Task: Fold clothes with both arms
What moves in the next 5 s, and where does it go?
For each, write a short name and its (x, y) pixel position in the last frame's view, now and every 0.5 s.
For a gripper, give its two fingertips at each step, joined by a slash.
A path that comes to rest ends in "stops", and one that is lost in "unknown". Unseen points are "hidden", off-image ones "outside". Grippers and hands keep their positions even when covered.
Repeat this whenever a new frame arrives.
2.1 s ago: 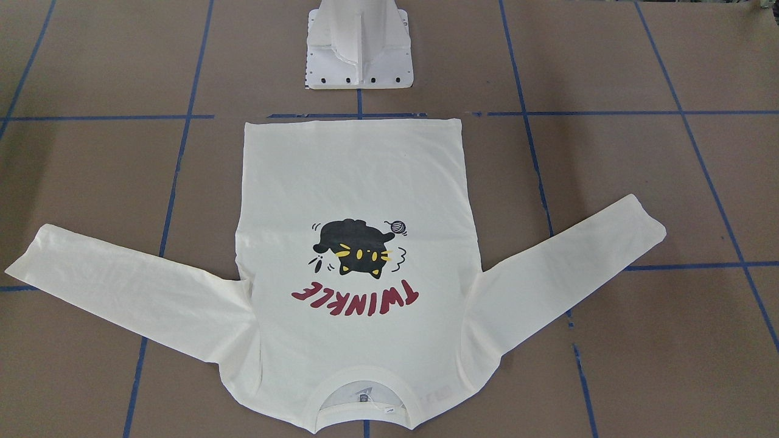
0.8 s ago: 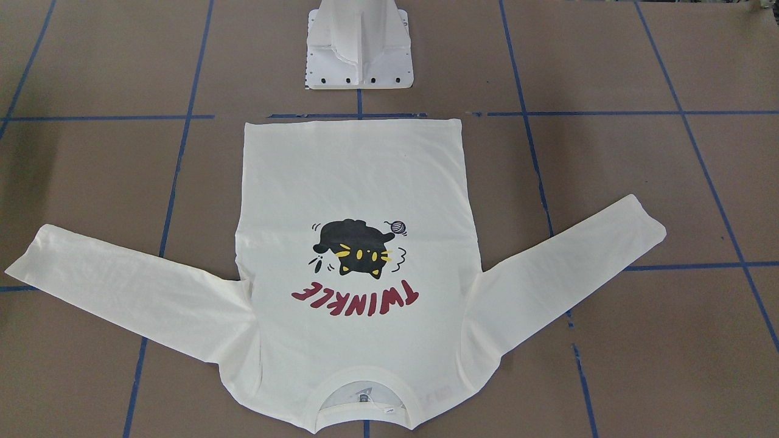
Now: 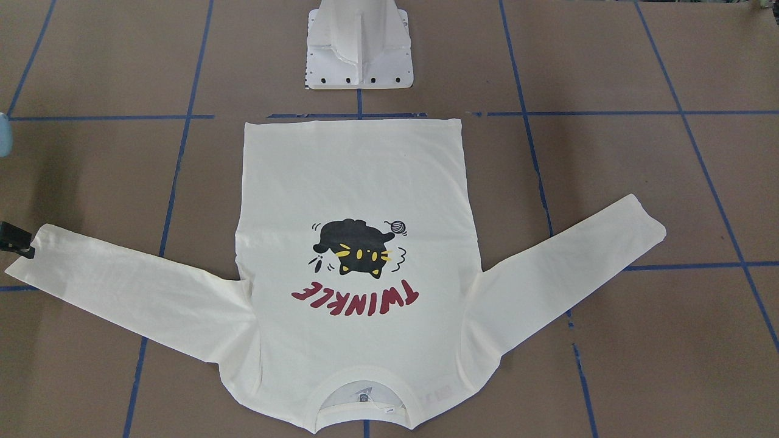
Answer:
white long-sleeve cat shirt: (353, 275) (353, 275) (353, 275) (353, 275) (353, 275) (356, 275) (361, 274) (365, 274) (372, 273) (379, 272) (380, 272)
robot's right gripper: (32, 255)/outside (47, 254)/outside (52, 252)/(5, 259) (55, 251)/(11, 258) (50, 253)/(27, 257) (43, 258)/(42, 258) (53, 261)/(52, 262) (131, 275)/(130, 276) (283, 280)/(282, 280) (417, 258)/(416, 258) (457, 235)/(455, 235)

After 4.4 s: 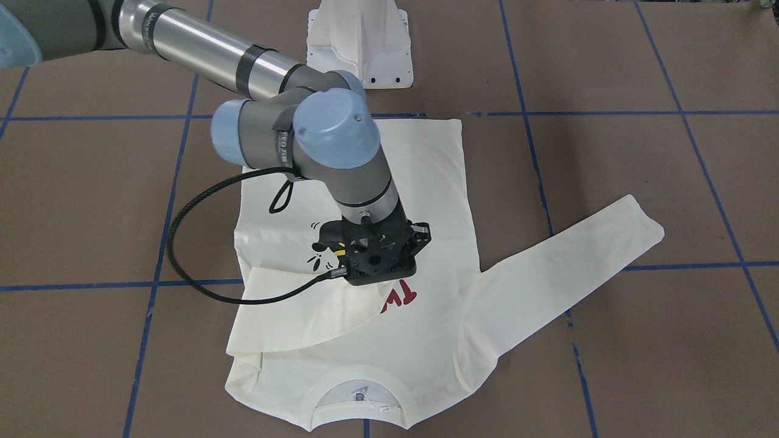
robot's left gripper: outside outside outside outside outside (742, 197)/(701, 200) (687, 195)/(653, 206) (673, 203)/(640, 215) (664, 215)/(632, 228) stops
robot's right gripper: (397, 267)/(396, 267) (449, 239)/(448, 239) (464, 227)/(457, 230) (477, 215)/(435, 230) (419, 230)/(371, 236) (270, 251)/(216, 259) (153, 249)/(94, 261) (114, 247)/(55, 261) stops

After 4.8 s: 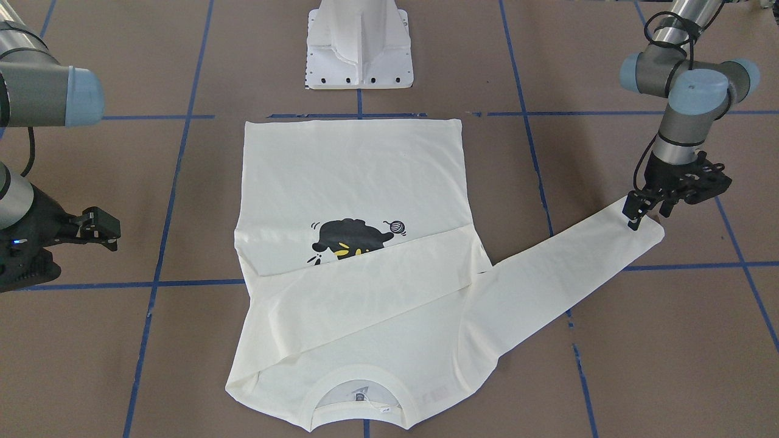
white long-sleeve cat shirt: (382, 271) (382, 271) (382, 271) (382, 271) (381, 271) (378, 272) (372, 272) (365, 273) (361, 273) stops
robot's left gripper: (663, 218)/(633, 230) (661, 220)/(634, 230) (656, 223)/(637, 230) (644, 225)/(636, 228) (630, 225)/(630, 225) (605, 235)/(604, 235) (537, 253)/(537, 253) (428, 232)/(427, 232) (336, 230)/(335, 230) (278, 243)/(278, 244) (254, 235)/(235, 240)
robot's right gripper: (114, 246)/(54, 260) (114, 246)/(55, 261) (115, 246)/(55, 261) (115, 247)/(55, 261) (113, 247)/(54, 261) (113, 247)/(53, 261) (99, 248)/(39, 260) (49, 245)/outside (41, 245)/outside (41, 246)/outside (43, 252)/outside

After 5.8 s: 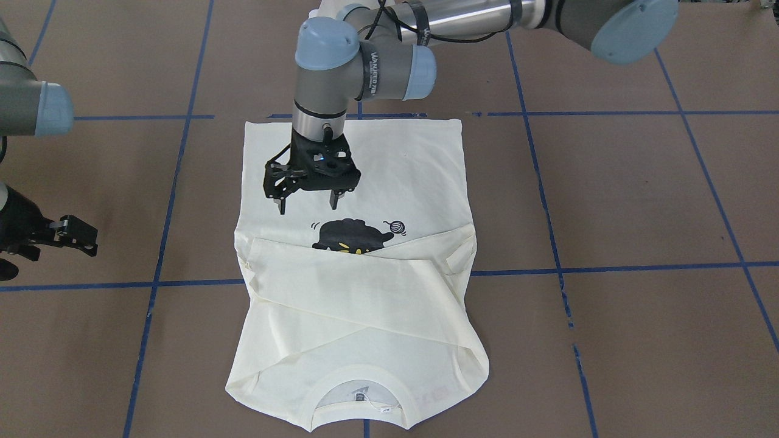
robot's left gripper: (332, 208)/(285, 212) (438, 176)/(392, 173) (458, 167)/(413, 164) (463, 165)/(418, 163) (463, 164)/(419, 162) (462, 164)/(418, 161) (462, 164)/(419, 162) (463, 145)/(426, 149) (459, 129)/(425, 138) (471, 125)/(440, 136) (469, 125)/(441, 135)
robot's right gripper: (95, 251)/(42, 256) (195, 205)/(152, 205) (245, 159)/(207, 159) (266, 133)/(229, 133) (266, 130)/(233, 130) (256, 131)/(249, 131) (255, 128)/(254, 128) stops

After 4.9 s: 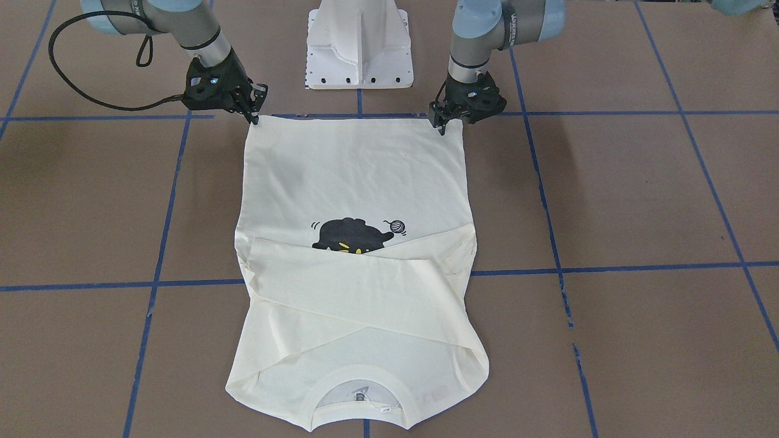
white long-sleeve cat shirt: (358, 271) (359, 268) (361, 261) (360, 244) (355, 208) (353, 201) (356, 220) (356, 236) (357, 251) stops
robot's left gripper: (470, 124)/(441, 135) (460, 129)/(448, 133) (449, 122)/(448, 122) (443, 94)/(442, 95) (426, 45)/(425, 45) (420, 46)/(418, 46) (445, 106)/(443, 107) (466, 182)/(464, 183) (484, 248)/(483, 249) (493, 268)/(492, 268) (493, 270)/(492, 271)
robot's right gripper: (256, 123)/(255, 123) (256, 124)/(255, 124) (254, 124)/(252, 124) (237, 103)/(236, 103) (229, 51)/(228, 52) (248, 83)/(246, 83) (234, 171)/(233, 171) (243, 249)/(242, 249) (240, 296)/(238, 295) (231, 305)/(229, 305) (228, 307)/(226, 307)

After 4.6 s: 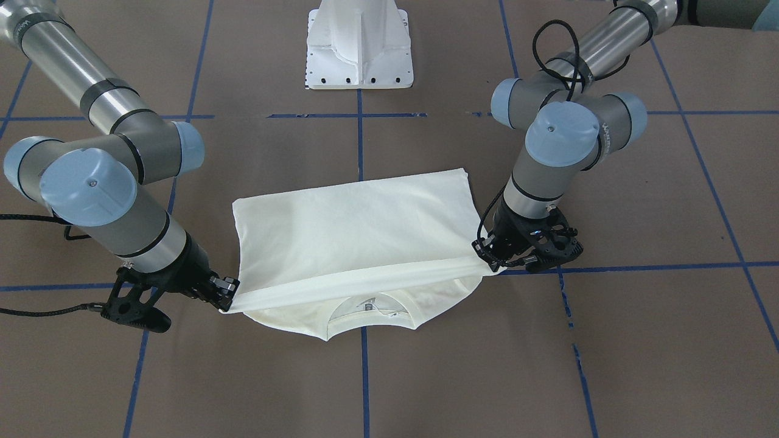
white long-sleeve cat shirt: (357, 252) (357, 252) (357, 252) (357, 252) (357, 252) (357, 252) (342, 239) (319, 220) (296, 201) (282, 181) (275, 162)
robot's left gripper: (495, 269)/(493, 269) (490, 270)/(489, 271) (486, 270)/(485, 271) (501, 264)/(471, 273) (506, 258)/(464, 270) (505, 257)/(463, 268) (504, 256)/(462, 268) (501, 255)/(459, 267) (499, 252)/(458, 265) (496, 249)/(455, 261) (476, 232)/(436, 243)
robot's right gripper: (228, 306)/(226, 306) (232, 305)/(230, 305) (246, 297)/(245, 297) (247, 297)/(223, 295) (246, 254)/(204, 255) (262, 213)/(223, 217) (260, 211)/(237, 214) (242, 210)/(241, 210) (218, 142)/(217, 142) (237, 61)/(236, 62) (264, 61)/(242, 66)

